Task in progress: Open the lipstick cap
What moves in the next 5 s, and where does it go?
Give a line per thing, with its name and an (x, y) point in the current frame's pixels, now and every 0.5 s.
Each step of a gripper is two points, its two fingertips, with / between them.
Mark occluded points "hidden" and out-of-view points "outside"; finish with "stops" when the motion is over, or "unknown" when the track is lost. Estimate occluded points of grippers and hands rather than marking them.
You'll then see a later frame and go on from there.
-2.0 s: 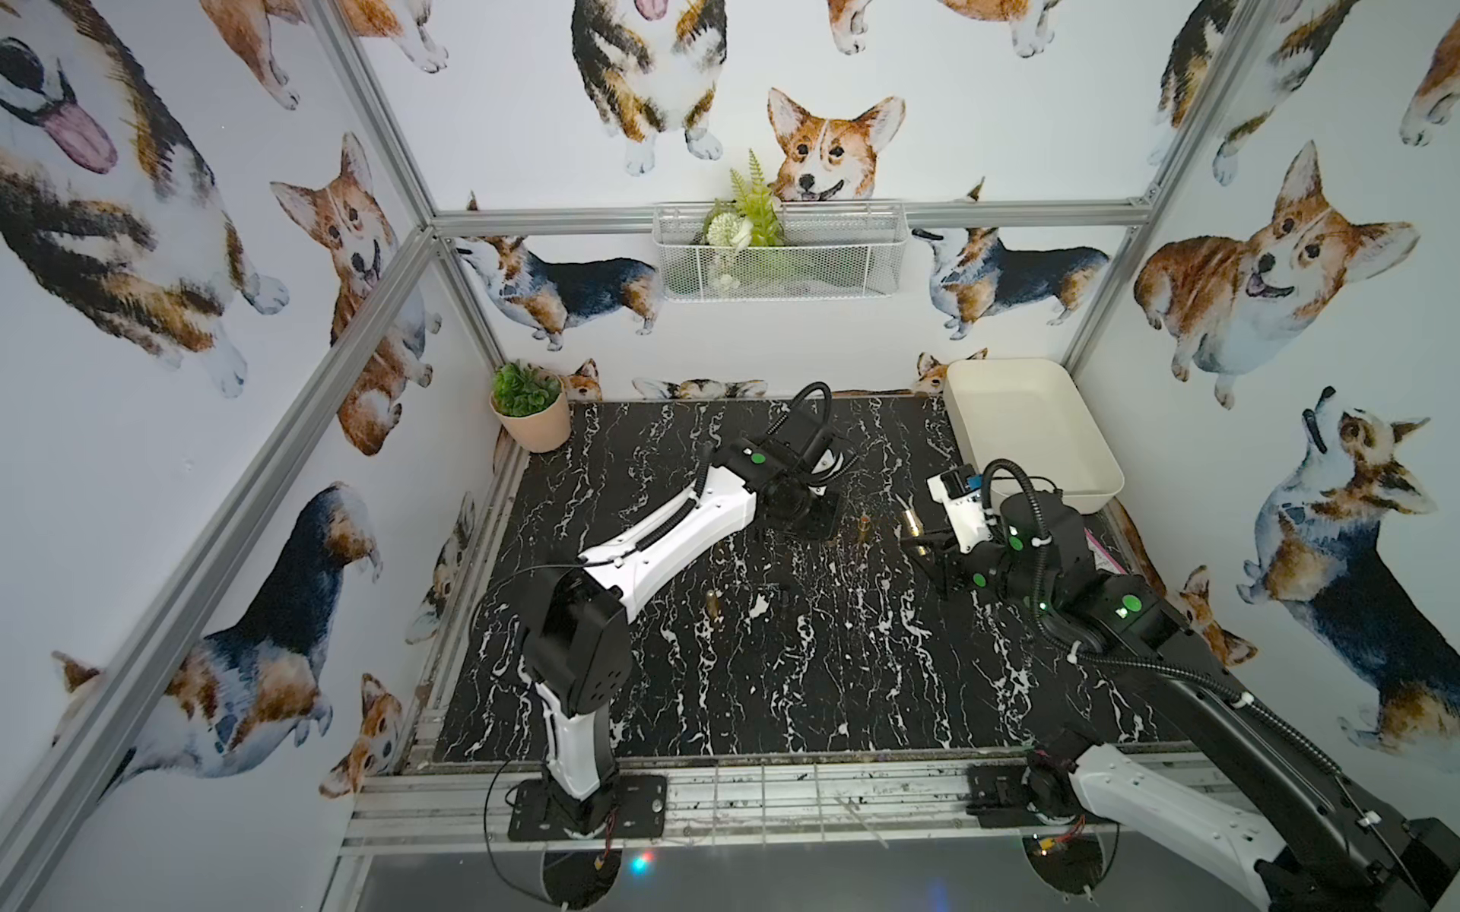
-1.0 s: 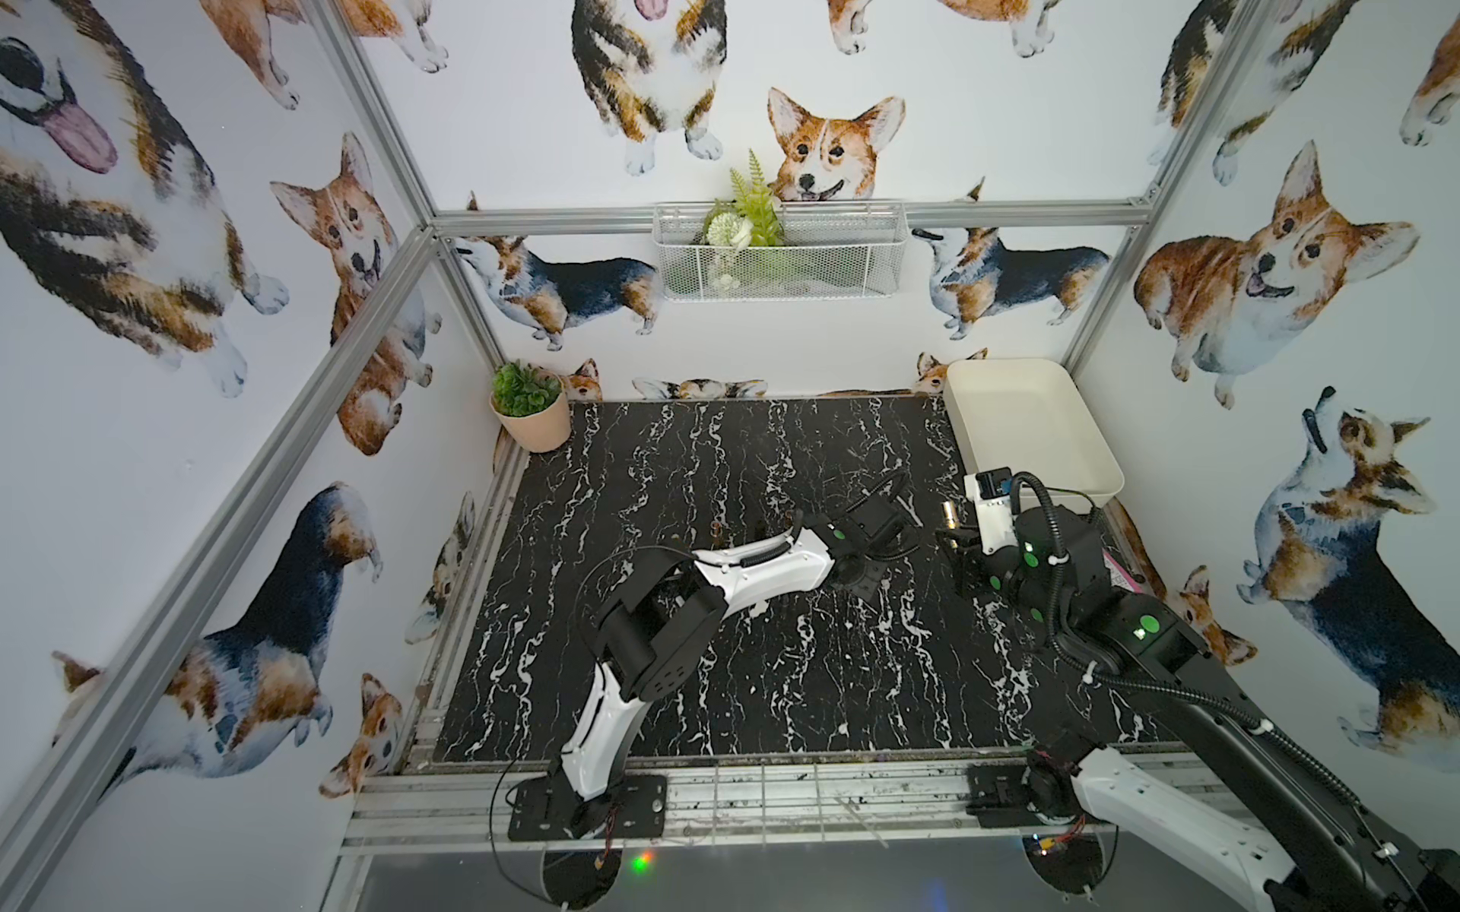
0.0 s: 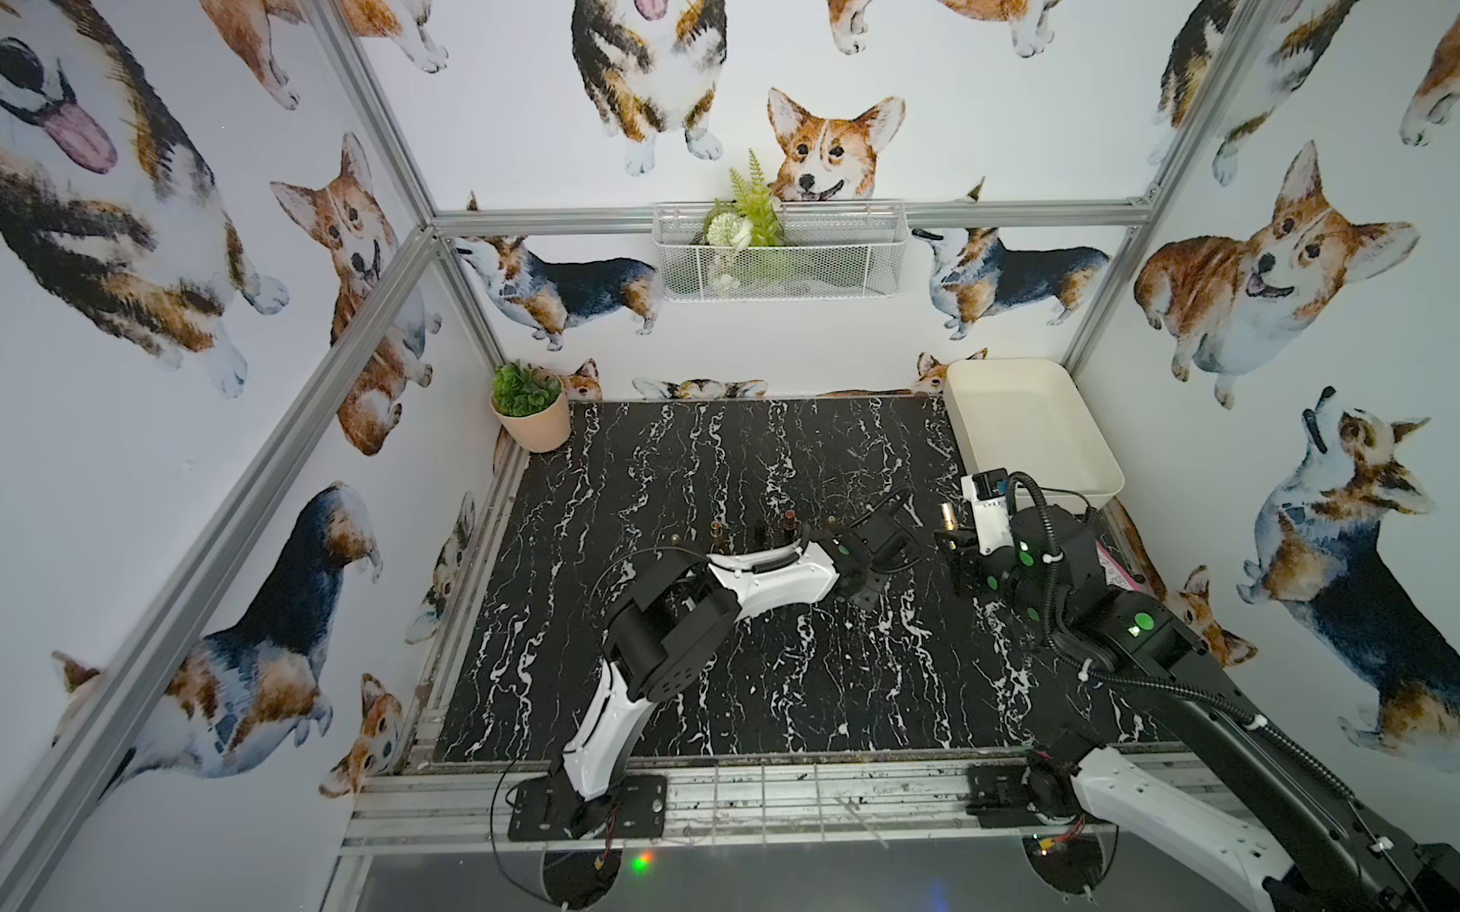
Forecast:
gold lipstick tube: (949, 520) (949, 520) (918, 530) (888, 532) (874, 532) (871, 534) (869, 534) (868, 533) (865, 528) stops
left gripper: (849, 591)/(874, 584) (851, 584)/(876, 577) (841, 520)/(860, 507) (853, 509)/(868, 496) (861, 521)/(876, 510) (860, 525)/(876, 514) stops
right gripper: (942, 540)/(956, 534) (942, 540)/(956, 534) (915, 549)/(928, 540) (886, 550)/(899, 541) (872, 551)/(886, 542) (869, 552)/(883, 543) (868, 553)/(883, 542) (869, 556)/(888, 540) (888, 551)/(905, 535) (908, 547)/(921, 531) (930, 546)/(941, 529)

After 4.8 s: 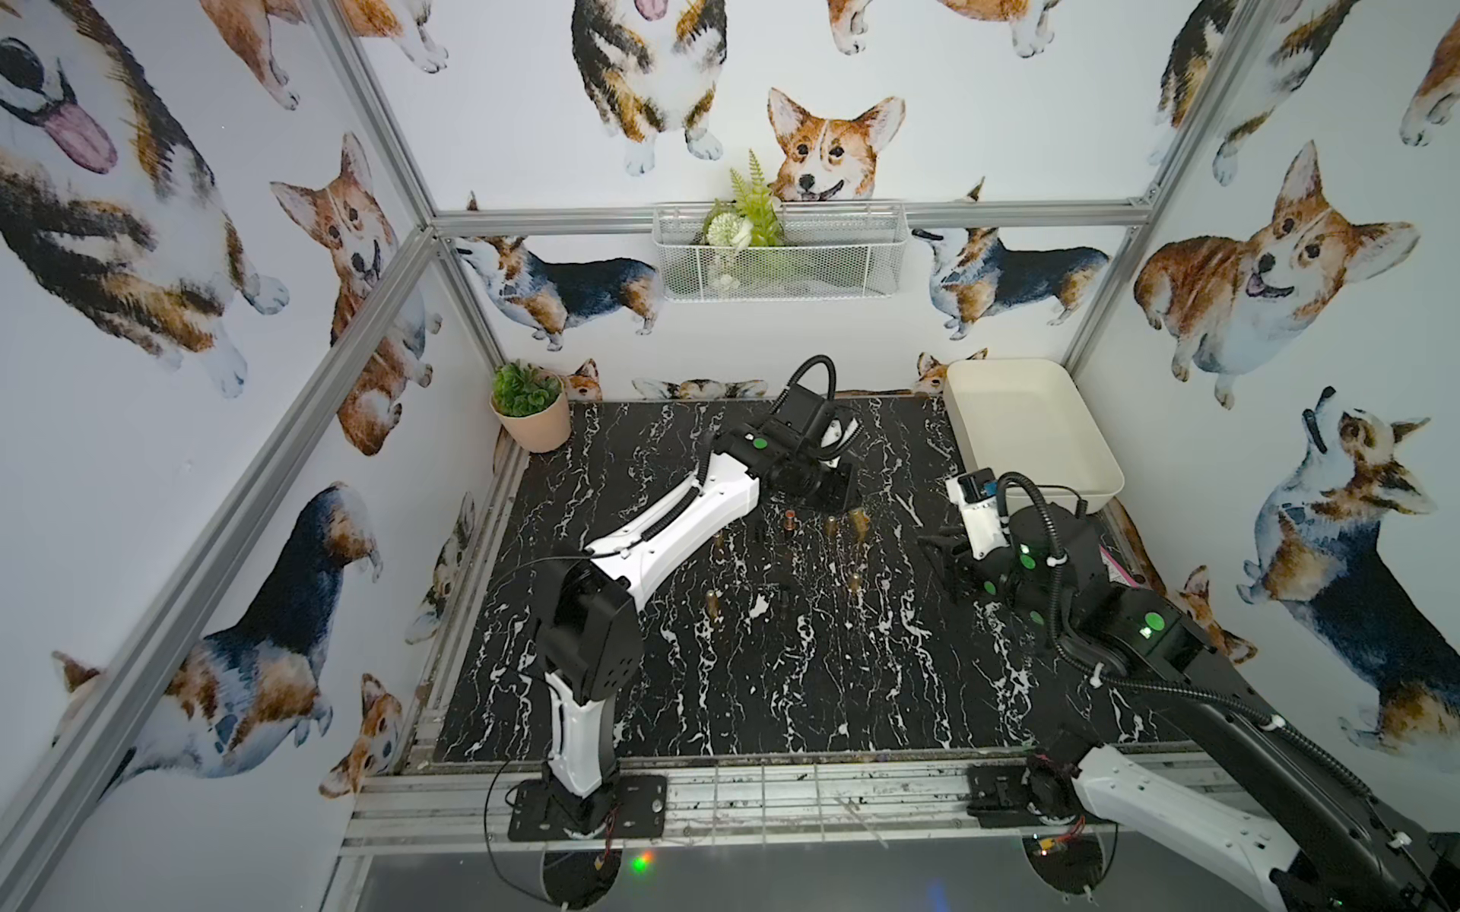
left gripper: (849, 513)/(860, 506) (866, 541)/(878, 535) (880, 566)/(891, 561) (877, 577)/(889, 573) (873, 580)/(889, 575) (866, 570)/(889, 564) (845, 537)/(868, 533) (811, 517)/(834, 512) (791, 521)/(814, 515) (801, 524)/(824, 514) (811, 522)/(832, 511)
right gripper: (919, 545)/(931, 529) (946, 547)/(957, 530) (967, 550)/(978, 532) (964, 552)/(976, 534) (963, 554)/(974, 536) (961, 554)/(972, 536) (950, 549)/(960, 530) (930, 538)/(939, 519) (910, 530)/(921, 510) (892, 539)/(903, 519) (874, 554)/(883, 534)

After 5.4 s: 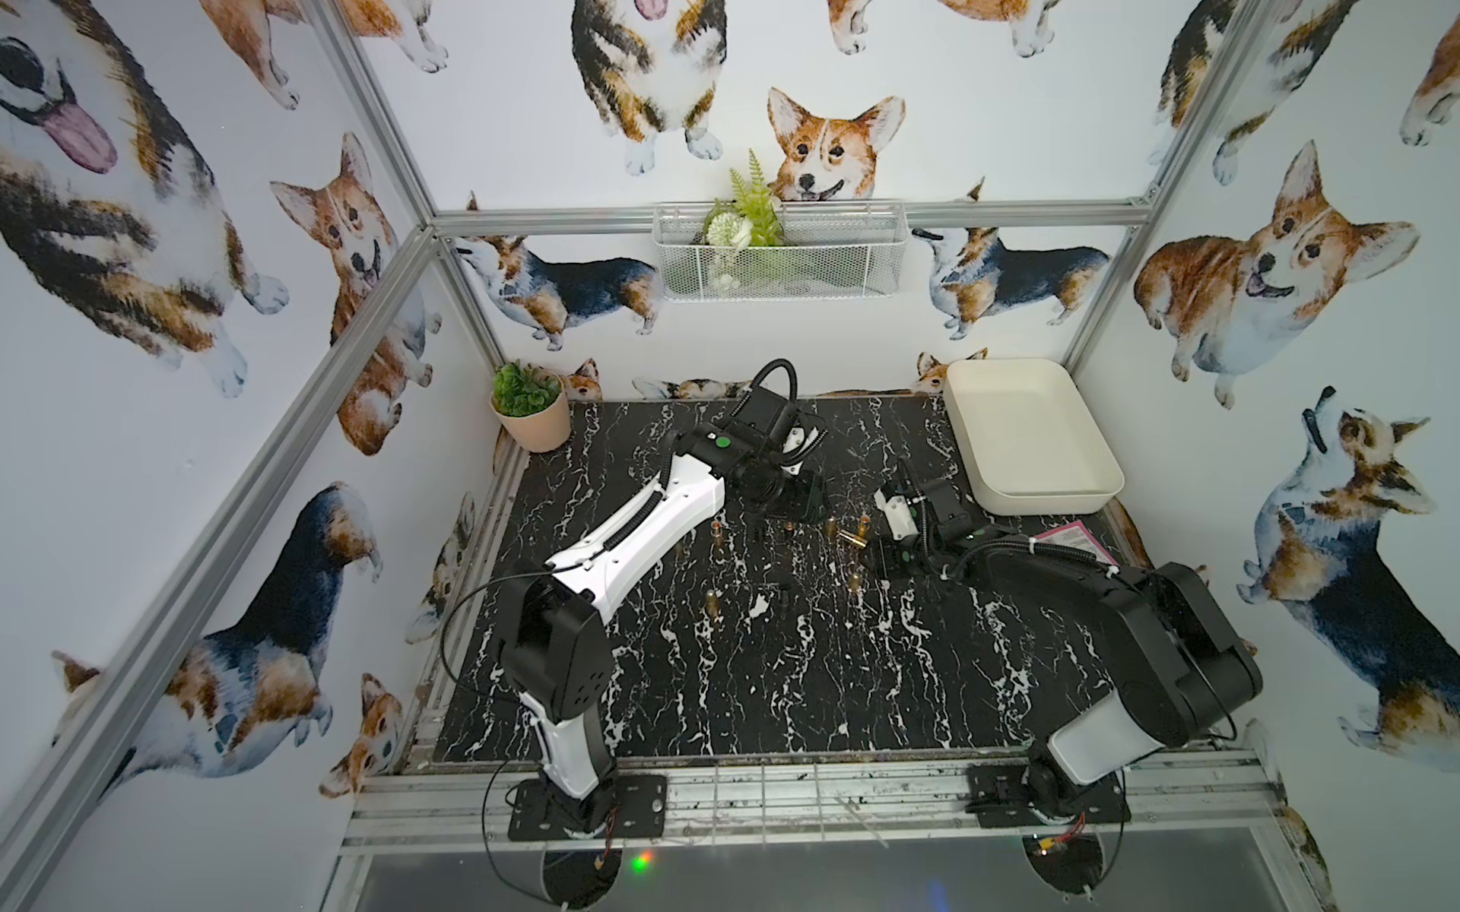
left gripper: (808, 522)/(828, 511) (804, 522)/(824, 511) (803, 522)/(823, 511) (800, 523)/(820, 511) (796, 524)/(816, 513) (793, 524)/(814, 513) (792, 524)/(812, 513) (795, 520)/(815, 508) (811, 511)/(829, 497) (847, 524)/(863, 511) (861, 542)/(874, 530)

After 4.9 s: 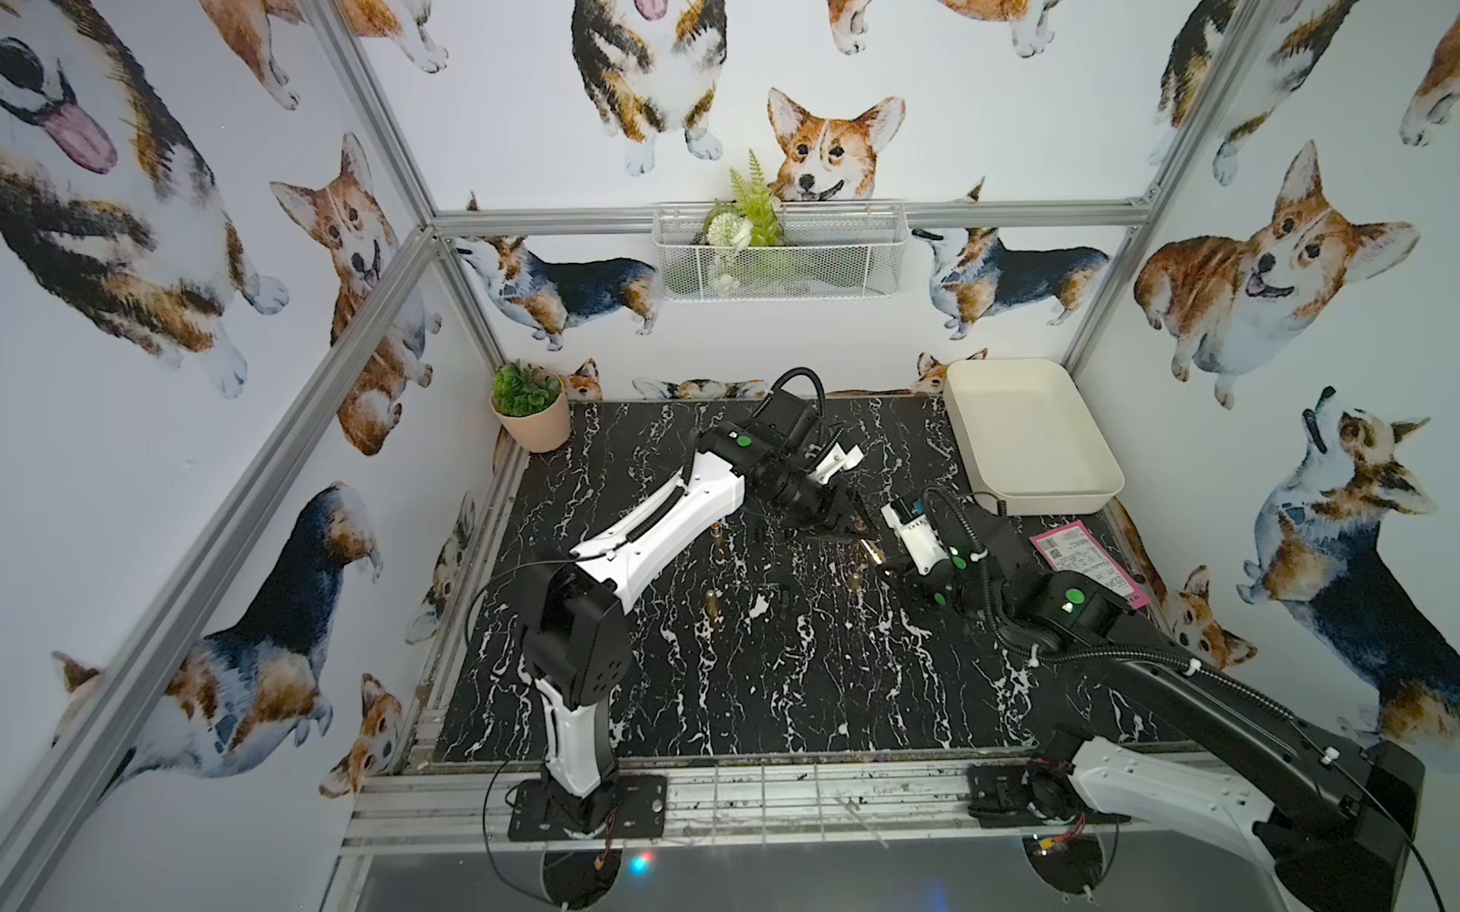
left gripper: (860, 540)/(874, 529) (863, 545)/(877, 534) (864, 545)/(878, 535) (865, 545)/(878, 536) (867, 545)/(878, 538) (861, 536)/(873, 529) (862, 542)/(876, 537) (872, 560)/(886, 556) (872, 569)/(885, 565) stops
right gripper: (878, 568)/(890, 559) (880, 570)/(891, 560) (879, 568)/(890, 559) (877, 568)/(890, 558) (874, 570)/(892, 556) (910, 574)/(923, 558) (962, 566)/(974, 548) stops

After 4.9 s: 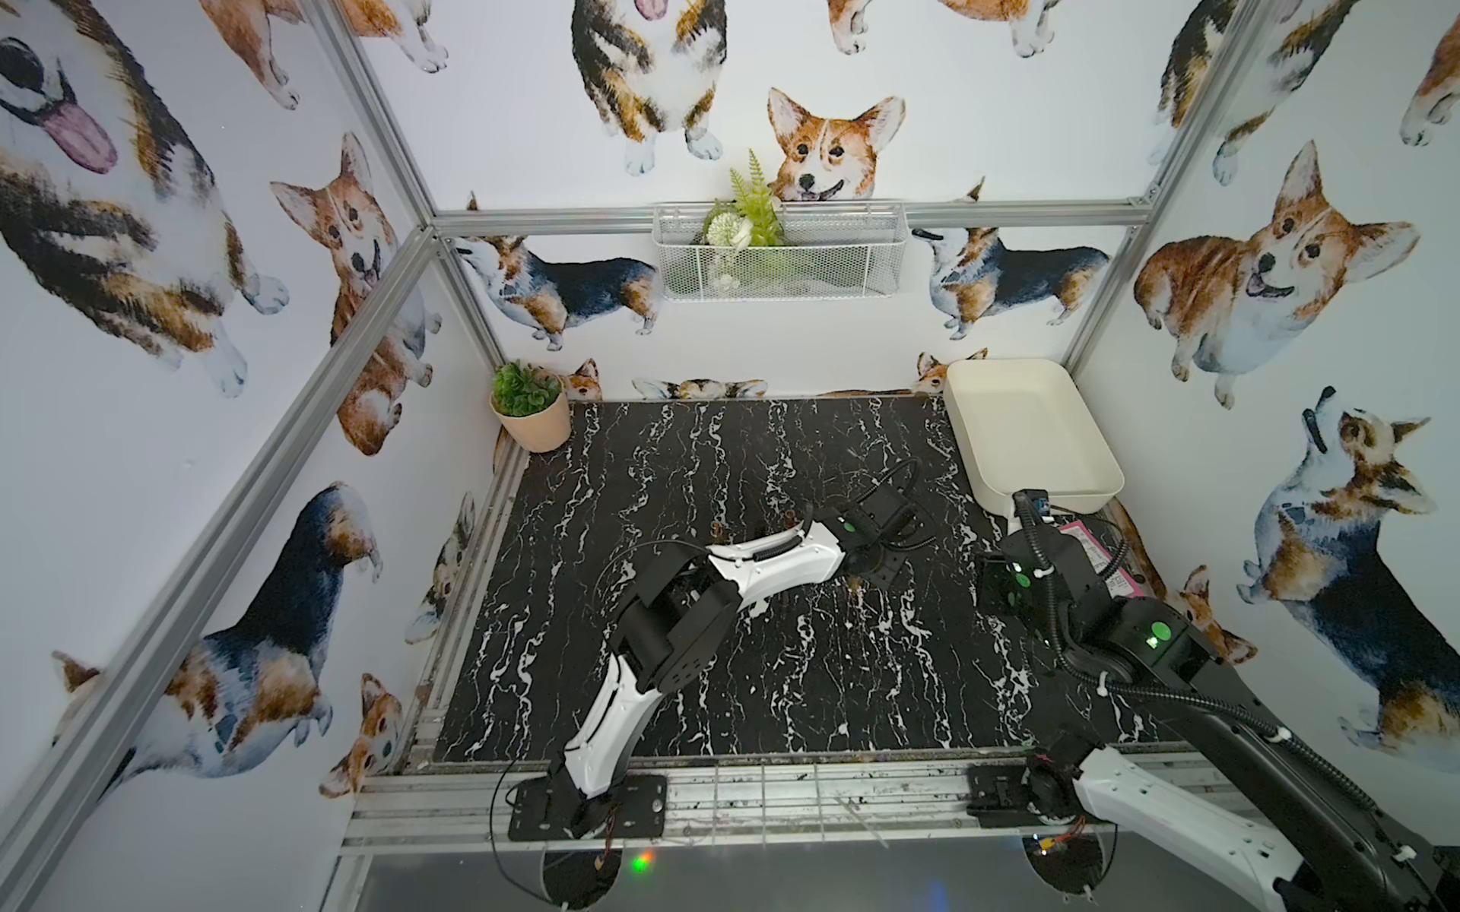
black lipstick cap: (785, 584) (785, 584) (785, 584) (785, 584) (785, 584) (785, 584) (786, 582) (793, 570) (812, 547) (821, 537) (831, 542)
black and copper lipstick tube: (785, 593) (785, 593) (785, 593) (785, 593) (785, 593) (785, 593) (786, 591) (794, 579) (817, 555) (828, 544) (838, 549)
left gripper: (869, 577)/(892, 570) (859, 550)/(882, 544) (819, 537)/(843, 534) (771, 561)/(796, 561) (772, 582)/(796, 582) (776, 586)/(793, 586) (779, 582)/(793, 582) (787, 569)/(800, 568) (804, 544)/(817, 539) (810, 534)/(821, 528) (819, 538)/(831, 531)
right gripper: (974, 572)/(985, 554) (966, 565)/(977, 547) (943, 553)/(954, 534) (910, 538)/(922, 520) (910, 538)/(921, 520) (908, 538)/(919, 520) (908, 539)/(919, 521) (905, 543)/(916, 524) (886, 546)/(897, 528) (858, 560)/(870, 542) (842, 566)/(855, 548)

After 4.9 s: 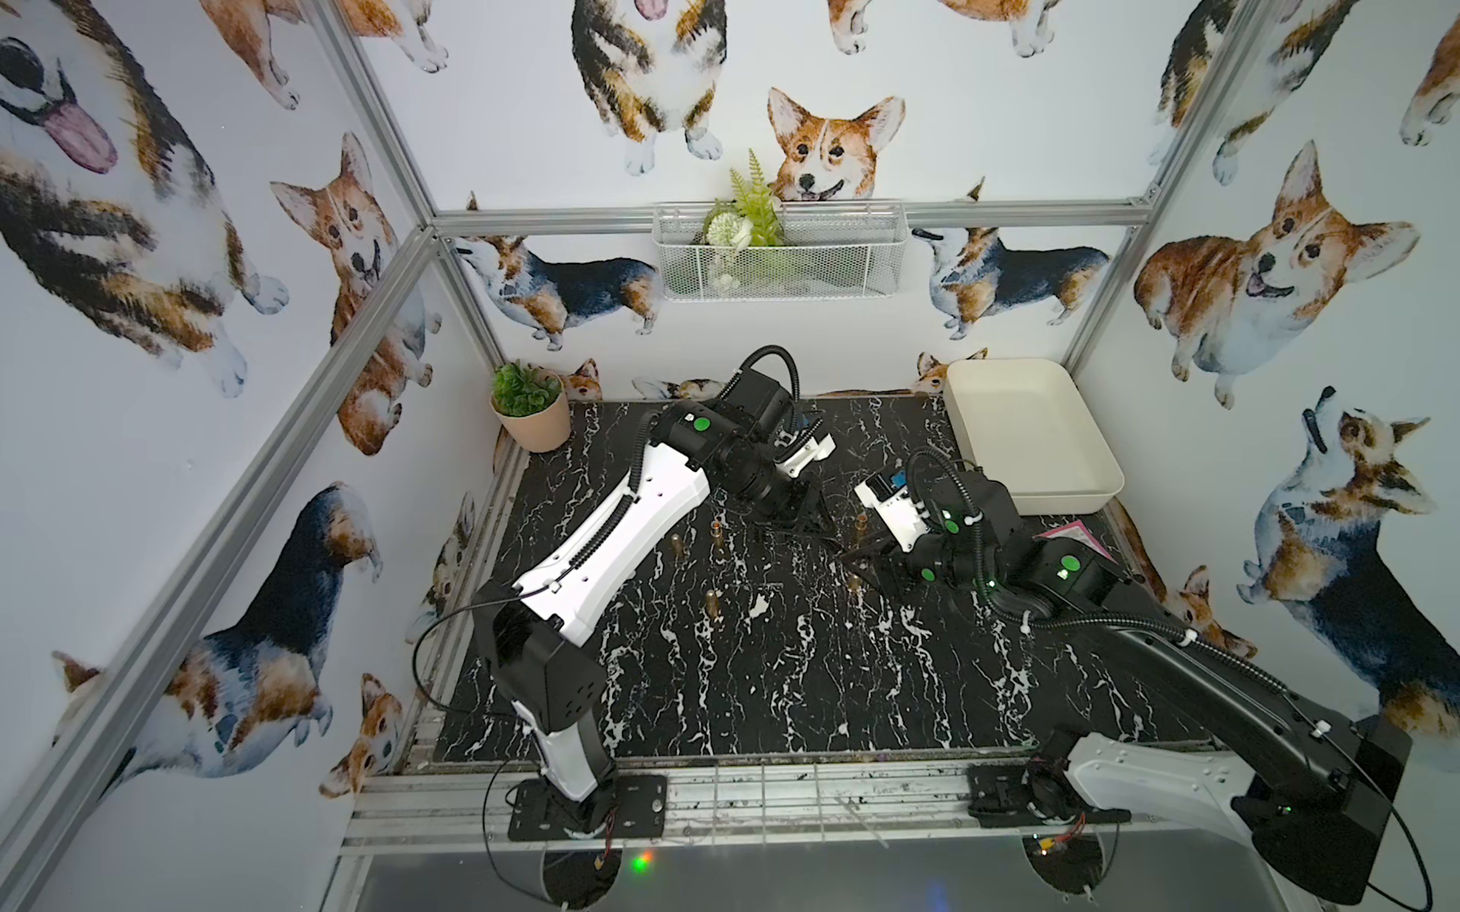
black lipstick cap: (830, 543) (832, 541) (834, 539) (826, 542) (804, 552) (782, 562) hidden hidden hidden hidden hidden
black and copper lipstick tube: (837, 549) (839, 549) (841, 549) (846, 547) (858, 540) (869, 534) (876, 529) stops
left gripper: (819, 538)/(830, 531) (822, 536)/(833, 529) (824, 535)/(836, 528) (817, 538)/(829, 532) (796, 549)/(809, 545) (775, 561)/(788, 558) (771, 572)/(785, 570) (778, 582)/(792, 580) stops
right gripper: (842, 565)/(855, 547) (841, 566)/(854, 552) (840, 567)/(852, 556) (844, 565)/(855, 556) (855, 559)/(867, 551) (867, 552)/(878, 545) (873, 549)/(885, 542) stops

